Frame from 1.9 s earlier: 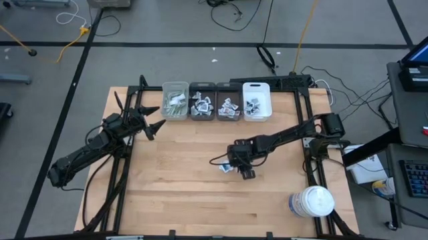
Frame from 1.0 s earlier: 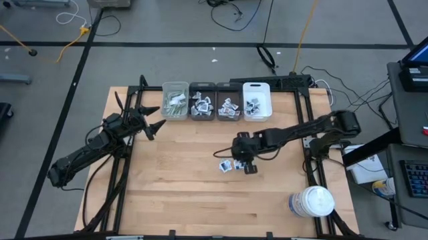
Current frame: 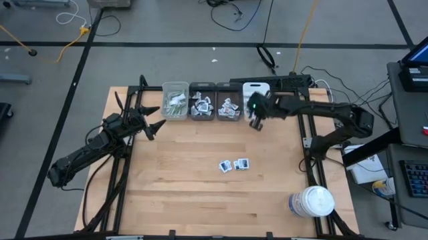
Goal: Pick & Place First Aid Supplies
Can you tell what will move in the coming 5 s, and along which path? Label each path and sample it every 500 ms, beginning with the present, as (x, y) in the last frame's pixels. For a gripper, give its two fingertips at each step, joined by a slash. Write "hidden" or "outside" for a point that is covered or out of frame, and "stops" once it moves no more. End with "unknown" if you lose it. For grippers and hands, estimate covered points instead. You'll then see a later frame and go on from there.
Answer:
small blue and white packet: (252, 117) (250, 104) (251, 105) (252, 105) hidden (254, 105) stops
robot's right gripper: (255, 108)/(255, 108) (260, 92)/(260, 92) (255, 98)/(256, 98) (253, 99)/(260, 93) (254, 110)/(263, 107) (251, 128)/(260, 126) (240, 150)/(248, 147) (236, 168)/(244, 163) (236, 163)/(244, 158) (236, 164)/(241, 160) (236, 166)/(238, 164)

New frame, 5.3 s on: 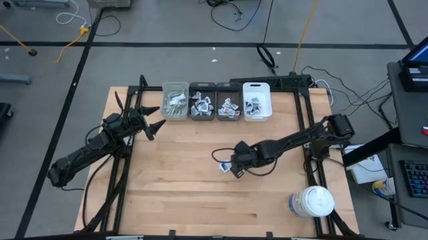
white plastic bin: (257, 101) (257, 101) (257, 101) (257, 101) (257, 101) (257, 102) (257, 109) (257, 123) (256, 126) (256, 124) (256, 116)
small blue and white packet: (254, 105) (254, 105) (254, 105) hidden hidden hidden hidden hidden (253, 123) (253, 122) (253, 115)
small blue and white packet: hidden hidden hidden hidden hidden hidden hidden hidden (249, 128) (250, 127) (250, 119)
robot's right gripper: (239, 161)/(239, 161) (243, 157)/(243, 156) (245, 127)/(245, 127) (254, 100)/(254, 99) (252, 97)/(253, 97) (248, 102)/(254, 99) (244, 111)/(250, 106) (241, 134)/(247, 127) (241, 143)/(246, 136) (249, 161)/(251, 156) (256, 143)/(257, 140)

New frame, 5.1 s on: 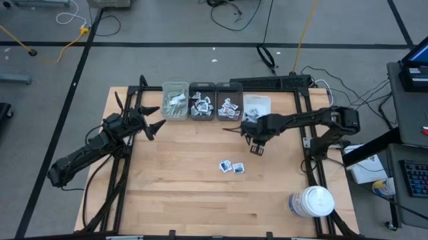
white plastic bin: (256, 115) (257, 105) stops
small blue and white packet: (253, 114) (253, 105) (253, 105) (253, 105) (253, 105) (253, 105) (253, 105) (253, 105) hidden hidden hidden
small blue and white packet: (238, 168) (238, 168) (238, 168) hidden hidden hidden hidden (241, 159) hidden (251, 102) (251, 103)
robot's right gripper: (256, 137)/(257, 135) (252, 126)/(253, 124) (243, 140)/(246, 136) (234, 159)/(239, 154) (232, 173)/(236, 167) (232, 175)/(236, 169) (234, 171)/(234, 171) (244, 156)/(244, 156) (249, 137)/(249, 137) (260, 100)/(260, 100) (249, 95)/(249, 95)

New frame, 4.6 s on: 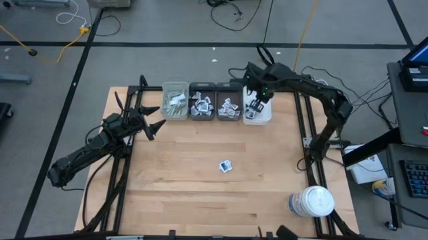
robot's right gripper: (262, 97)/(262, 97) (249, 97)/(250, 96) (250, 105)/(256, 100) (253, 109)/(260, 103) (252, 121)/(260, 116) (235, 151)/(242, 145) (222, 169)/(230, 165) (221, 168)/(229, 165) (224, 169)/(227, 168) (230, 166)/(233, 164) (239, 161)/(239, 159)

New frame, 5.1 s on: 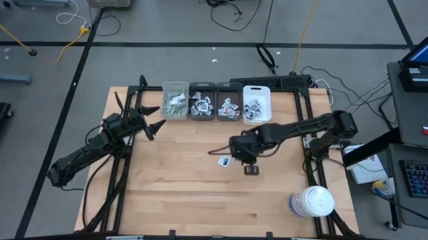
robot's right gripper: (241, 158)/(241, 156) (249, 122)/(249, 122) (262, 98)/(263, 98) (256, 107)/(257, 105) (254, 106)/(260, 100) (259, 106)/(268, 102) (238, 125)/(245, 118) (225, 151)/(229, 142) (221, 163)/(224, 154) (221, 162)/(222, 158) (226, 155)/(226, 155)

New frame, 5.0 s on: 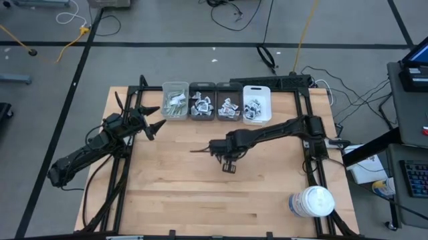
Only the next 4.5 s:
robot's right gripper: (226, 155)/(226, 155) (239, 144)/(239, 144) (245, 118)/(245, 118) (257, 99)/(257, 99) (253, 101)/(253, 101) (249, 102)/(253, 99) (241, 87)/(250, 78) (257, 86)/(267, 75) (271, 99)/(281, 89) (274, 104)/(283, 96)

